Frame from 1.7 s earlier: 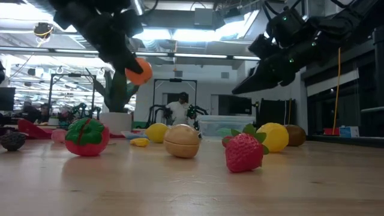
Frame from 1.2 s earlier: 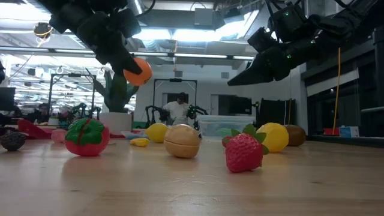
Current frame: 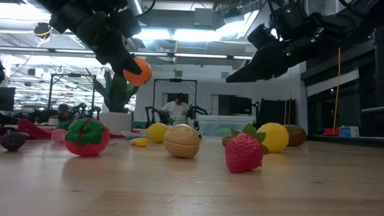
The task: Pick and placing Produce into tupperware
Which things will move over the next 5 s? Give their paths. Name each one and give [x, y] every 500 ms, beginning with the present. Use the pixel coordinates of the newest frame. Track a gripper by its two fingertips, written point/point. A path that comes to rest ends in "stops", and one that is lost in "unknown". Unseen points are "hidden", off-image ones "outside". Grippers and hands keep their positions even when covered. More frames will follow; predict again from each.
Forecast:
orange toy fruit: [137, 71] [145, 65] [154, 59] [159, 56] [159, 55] [158, 53] [157, 52] [158, 50] [158, 44] [158, 43] [159, 48]
robot's left gripper: [145, 81]/[140, 74] [152, 73]/[147, 63] [159, 76]/[152, 61] [170, 66]/[161, 48] [169, 68]/[160, 49] [167, 66]/[157, 46] [167, 65]/[157, 45] [168, 62]/[157, 41] [169, 55]/[158, 32] [168, 55]/[157, 32] [173, 59]/[161, 34]
robot's right gripper: [228, 79]/[226, 81] [224, 67]/[219, 65] [213, 46]/[204, 41] [197, 50]/[183, 40] [174, 57]/[161, 40] [162, 58]/[151, 39] [162, 56]/[152, 41] [161, 54]/[152, 40] [161, 53]/[152, 40] [159, 51]/[153, 41] [160, 57]/[155, 47]

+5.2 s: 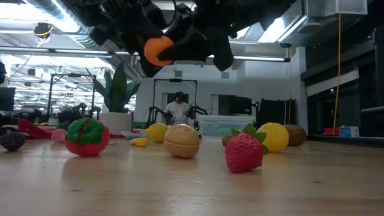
orange toy fruit: [160, 50] [165, 53] [178, 55] [205, 39] [234, 43] [246, 59] [250, 64] [247, 68] [233, 73] [227, 79] [230, 89]
robot's left gripper: [172, 61]/[161, 36] [159, 51]/[146, 31] [151, 51]/[139, 38] [145, 46]/[134, 34] [145, 48]/[136, 37] [145, 48]/[136, 37] [146, 52]/[139, 42] [151, 56]/[145, 47] [160, 61]/[158, 54] [152, 69]/[151, 63] [151, 70]/[151, 64]
robot's right gripper: [159, 56]/[155, 47] [166, 57]/[164, 51] [171, 60]/[172, 58] [205, 40]/[205, 44] [234, 39]/[233, 43] [241, 59]/[244, 62] [246, 64]/[252, 67] [242, 70]/[248, 73] [225, 71]/[231, 74] [222, 79]/[227, 81] [227, 91]/[231, 93]

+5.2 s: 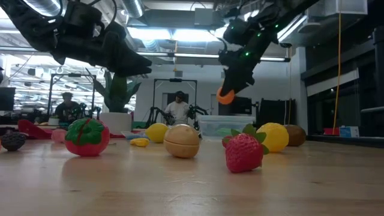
orange toy fruit: [226, 95] [215, 108] [213, 114] [212, 118] [212, 118] [211, 124] [212, 129] [214, 130] stops
robot's left gripper: [151, 70]/[151, 64] [150, 75]/[149, 69] [150, 75]/[149, 69] [150, 75]/[149, 69] [150, 75]/[149, 69] [150, 75]/[149, 69] [150, 75]/[149, 68] [150, 71]/[147, 64] [146, 63]/[142, 55] [147, 58]/[139, 49] [147, 58]/[139, 48]
robot's right gripper: [222, 96]/[227, 99] [211, 109]/[216, 111] [207, 117]/[212, 118] [208, 117]/[213, 118] [207, 116]/[213, 117] [207, 116]/[213, 117] [206, 116]/[213, 117] [206, 98]/[213, 100] [227, 73]/[230, 78] [258, 60]/[256, 68] [265, 78]/[264, 86]

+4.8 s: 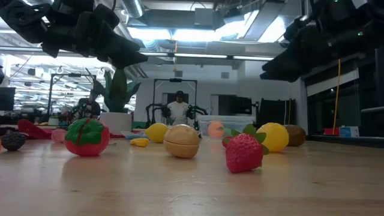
brown toy kiwi: [292, 136] [292, 136] [292, 136] [292, 136] [292, 136] [292, 136] [292, 136] [291, 136] [288, 132] [272, 106] [258, 65]
robot's left gripper: [147, 58]/[139, 48] [147, 58]/[139, 49] [146, 66]/[141, 58] [145, 68]/[140, 60] [145, 69]/[140, 62] [145, 70]/[140, 62] [144, 72]/[138, 65] stops
robot's right gripper: [262, 69]/[260, 78] [275, 80]/[277, 89] [281, 80]/[288, 88] [280, 103]/[287, 107] [284, 113]/[292, 115] [284, 126]/[292, 125] [287, 145]/[294, 142] [288, 149]/[293, 145] [288, 149]/[294, 146] [261, 110]/[268, 112] [249, 68]/[255, 75]

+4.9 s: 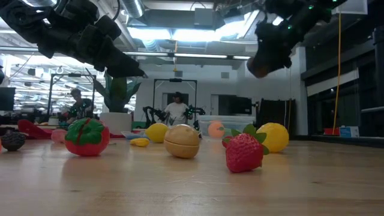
brown toy kiwi: [259, 67] [253, 58] [257, 62] [260, 67] [256, 75] [245, 76] [232, 81] [230, 86] [234, 90] [233, 103] [231, 121]
robot's right gripper: [250, 71]/[256, 77] [243, 59]/[244, 66] [252, 62]/[249, 70] [248, 69]/[250, 75] [247, 79]/[250, 84] [233, 81]/[238, 85] [217, 83]/[223, 87] [221, 91]/[226, 95] [228, 92]/[234, 96] [226, 111]/[231, 114] [226, 121]/[232, 123]

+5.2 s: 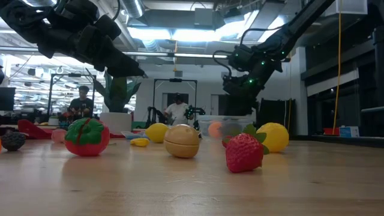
robot's left gripper: [143, 73]/[138, 66] [143, 73]/[137, 66] [143, 73]/[137, 66] [143, 74]/[137, 66] [142, 75]/[137, 66] [142, 75]/[137, 66] [140, 80]/[134, 72] [153, 95]/[146, 93] [160, 119]/[154, 120] [158, 124]/[153, 125] [156, 124]/[153, 126]
robot's right gripper: [224, 119]/[231, 122] [222, 117]/[228, 119] [220, 108]/[226, 110] [224, 82]/[227, 85] [229, 73]/[229, 78] [231, 73]/[230, 80] [233, 77]/[232, 84] [233, 78]/[232, 85] [236, 84]/[235, 91] stops

